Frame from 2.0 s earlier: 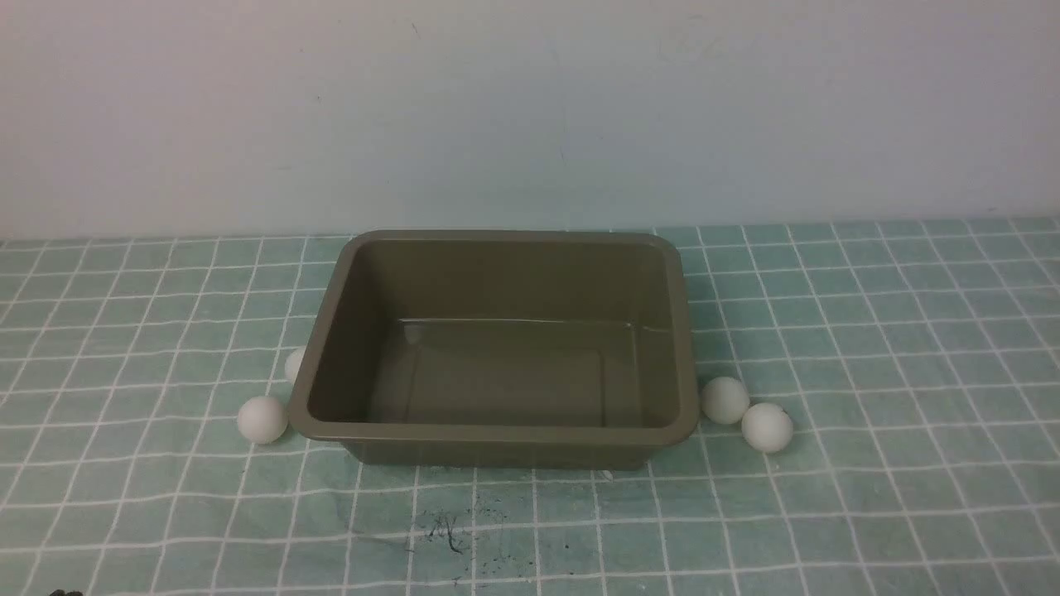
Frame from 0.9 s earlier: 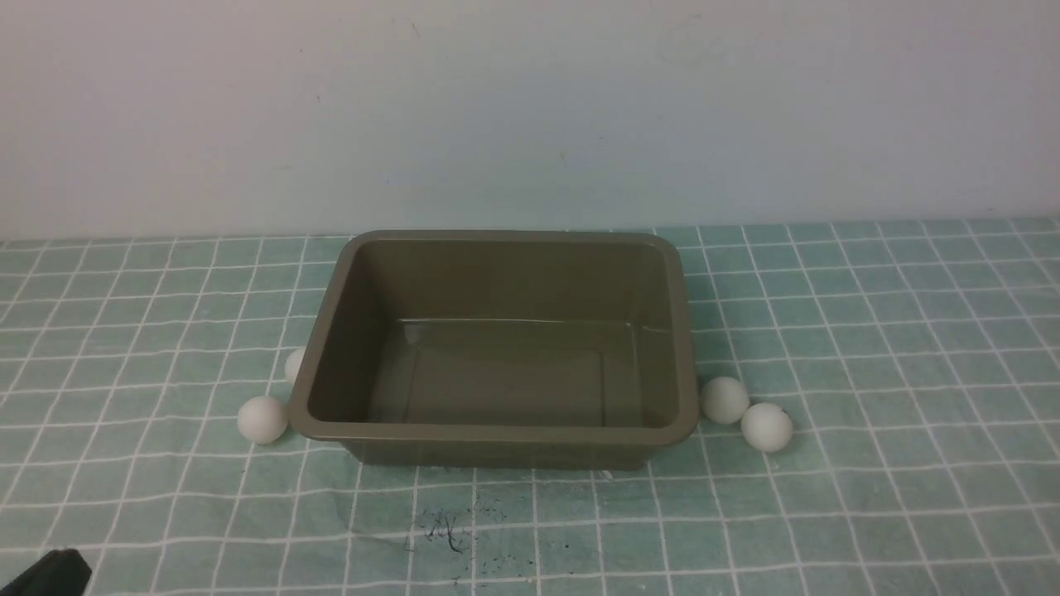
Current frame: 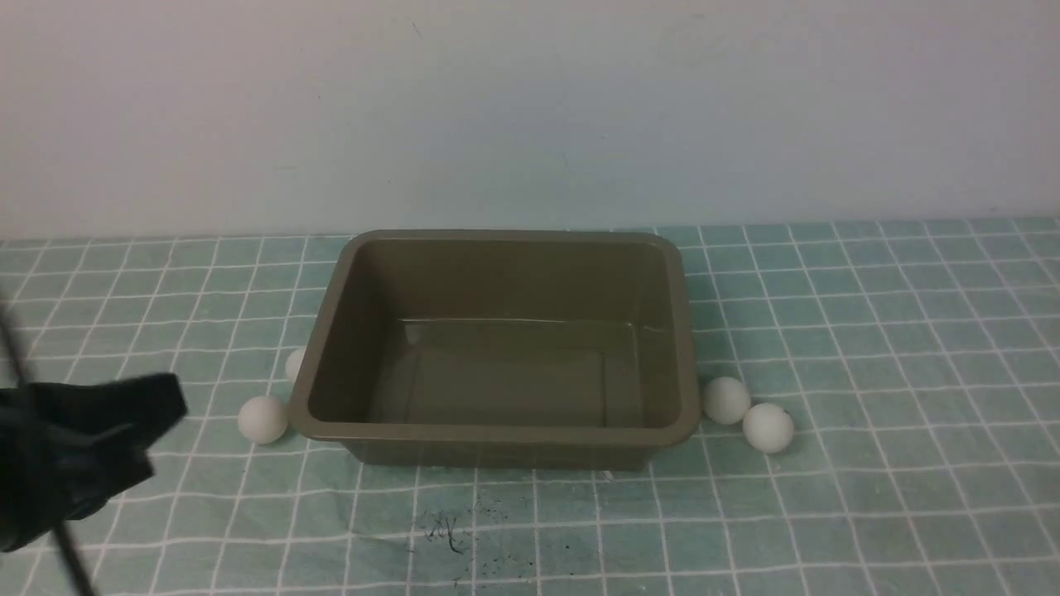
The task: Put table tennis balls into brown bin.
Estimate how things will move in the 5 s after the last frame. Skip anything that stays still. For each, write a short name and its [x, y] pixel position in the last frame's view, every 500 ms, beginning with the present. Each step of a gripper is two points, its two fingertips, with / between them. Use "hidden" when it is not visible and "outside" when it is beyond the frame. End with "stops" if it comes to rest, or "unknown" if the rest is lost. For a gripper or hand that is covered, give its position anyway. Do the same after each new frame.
white table tennis ball: [262, 419] [262, 419] [262, 419] [255, 399] [339, 339] [449, 364] [527, 396] [550, 377] [501, 349] [447, 332] [404, 318]
white table tennis ball: [306, 368] [306, 368] [306, 368] [306, 368] [306, 368] [306, 368] [306, 368] [306, 368] hidden hidden [460, 368]
white table tennis ball: [767, 427] [767, 427] [767, 427] [767, 427] [767, 427] hidden hidden hidden [627, 435] stops
robot's left gripper: [150, 390]/[150, 390] [228, 406]/[228, 406] [238, 384]/[281, 384] [253, 423]/[294, 422] [293, 275]/[337, 274] [385, 327]/[458, 333] [152, 219]/[153, 219] [247, 335]/[296, 335] [269, 366]/[314, 365] [244, 235]/[286, 232] [426, 304]/[480, 313]
robot's right gripper: outside [1038, 499]/[1038, 499] [1017, 457]/[1017, 457] [1017, 418]/[1018, 418] [855, 384]/[881, 378] [746, 429]/[805, 405] [771, 369]/[814, 358] [620, 301]/[667, 291] [658, 278]/[710, 258] [851, 303]/[880, 302] [709, 402]/[770, 398]

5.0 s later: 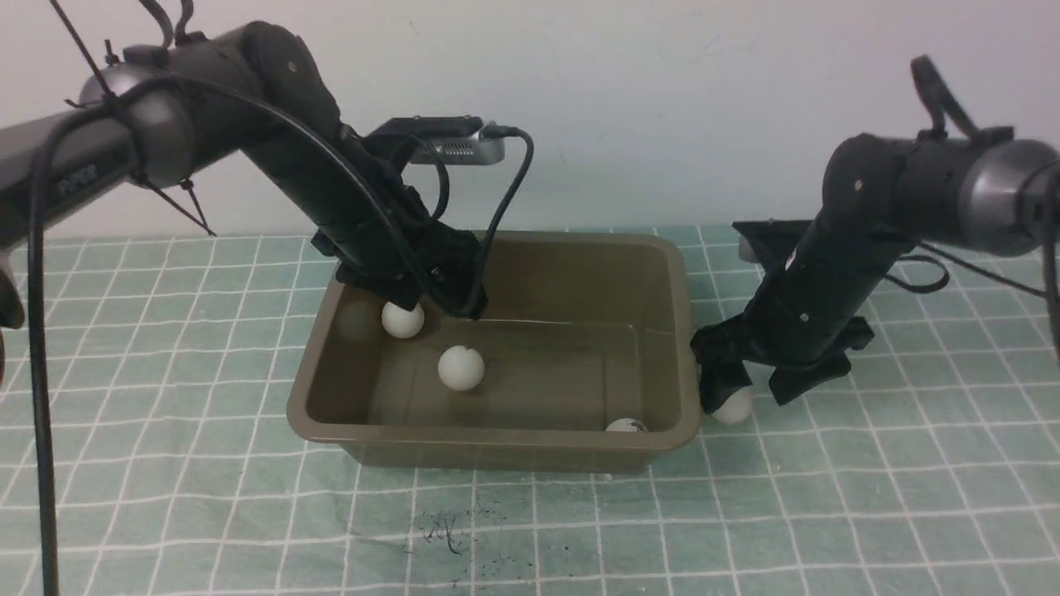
white table tennis ball: [460, 368] [527, 391] [576, 401] [570, 385] [563, 370] [557, 357] [552, 355] [542, 352] [530, 350] [524, 353] [524, 358]
white table tennis ball: [729, 399] [762, 280] [614, 278] [617, 308] [620, 338] [622, 364] [618, 374] stops
robot's left gripper: [426, 304]/[480, 313] [217, 95]/[218, 95] [152, 346]/[152, 346] [174, 382]/[174, 382] [229, 355]/[229, 355] [141, 341]/[141, 341] [48, 465]/[48, 465] outside outside stops
robot's right gripper: [709, 402]/[770, 398] [725, 300]/[768, 297] [590, 249]/[642, 239] outside outside outside outside outside outside outside outside

